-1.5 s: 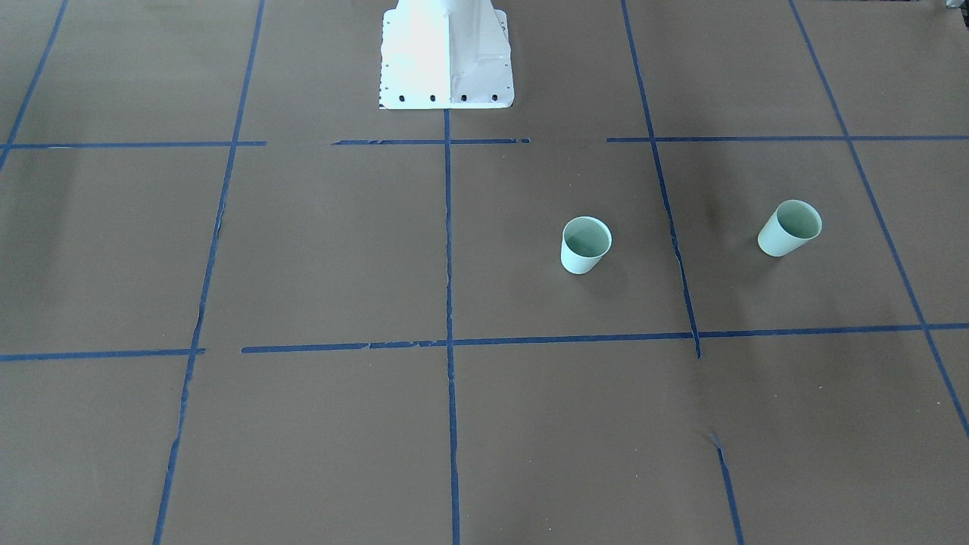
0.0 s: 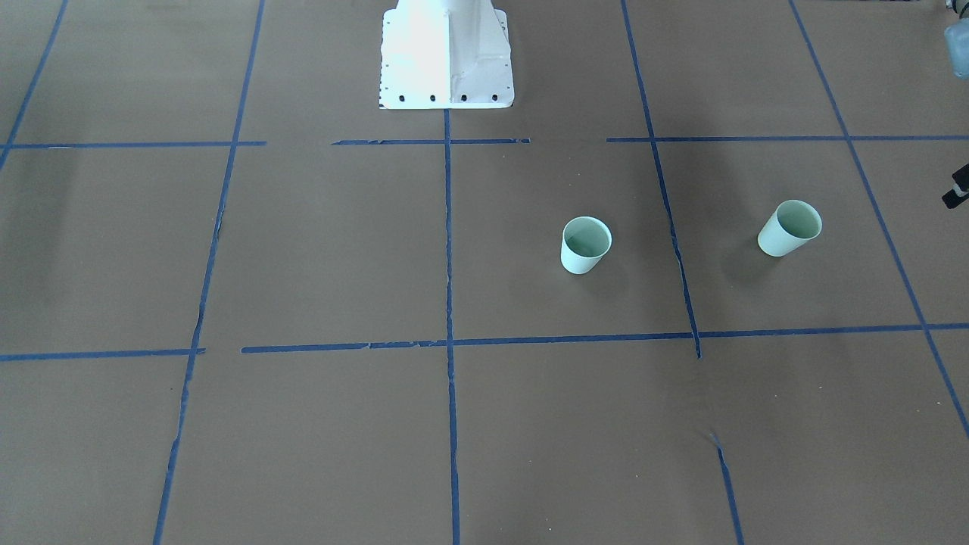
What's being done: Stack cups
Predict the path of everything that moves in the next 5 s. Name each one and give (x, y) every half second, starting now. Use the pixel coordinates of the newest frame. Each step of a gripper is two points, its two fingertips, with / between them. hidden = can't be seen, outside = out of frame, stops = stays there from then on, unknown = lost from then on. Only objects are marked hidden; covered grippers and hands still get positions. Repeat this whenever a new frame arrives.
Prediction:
mint green cup: (789, 227) (789, 227) (789, 227) (789, 227) (794, 220) (803, 207) (812, 194) (729, 197) (643, 203) (612, 214) (599, 226)
robot's left gripper: outside/(948, 203) (918, 204)/(871, 207) (868, 209)/(822, 213) (841, 217)/(795, 221) (822, 224)/(792, 226) (809, 215)/(808, 215) (834, 189)/(832, 189) (765, 192)/(764, 192) (649, 193)/(647, 193) (629, 210)/(628, 210) (620, 213)/(618, 214)

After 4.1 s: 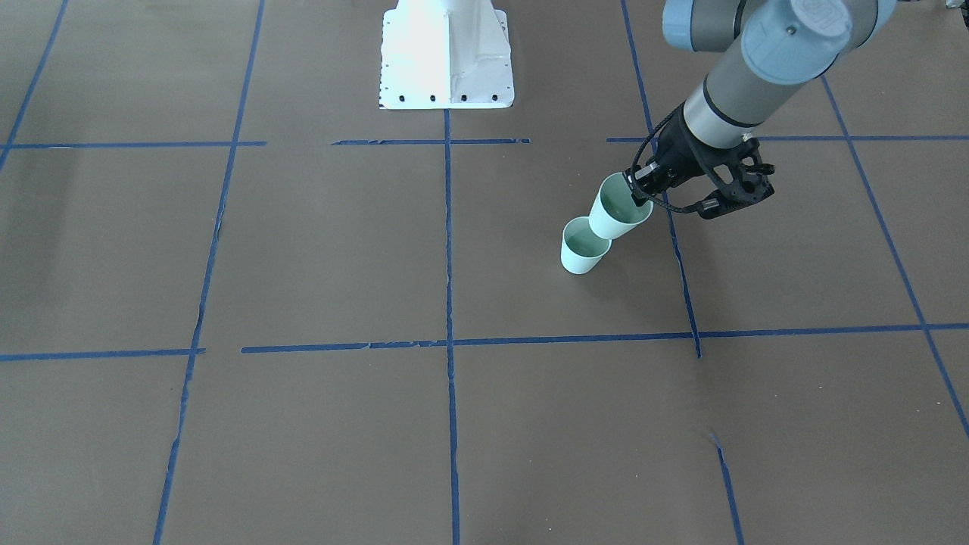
mint green cup: (621, 204) (608, 217) (596, 229) (587, 238) stops
robot's left gripper: (639, 199)/(637, 200) (627, 211)/(626, 212) (618, 213)/(617, 214) (627, 210)/(603, 216) (666, 211)/(616, 222) (794, 237)/(736, 242) outside/(937, 231) outside outside outside outside

